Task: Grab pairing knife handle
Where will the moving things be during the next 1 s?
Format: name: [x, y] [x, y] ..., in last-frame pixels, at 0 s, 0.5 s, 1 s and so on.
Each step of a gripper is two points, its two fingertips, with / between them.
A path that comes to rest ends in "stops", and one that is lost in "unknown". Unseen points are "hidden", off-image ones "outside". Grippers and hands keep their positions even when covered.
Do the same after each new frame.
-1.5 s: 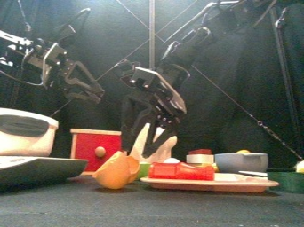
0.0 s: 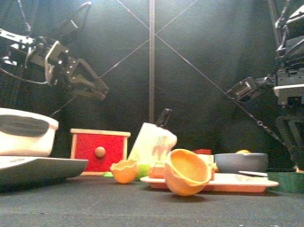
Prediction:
orange toy eggshell half: [187, 172] [161, 172] [155, 172]
orange toy eggshell half: [124, 172] [129, 172] [131, 172]
paring knife with dark handle: [269, 175] [271, 175] [270, 164]
robot's right gripper: [300, 155]/outside outside outside

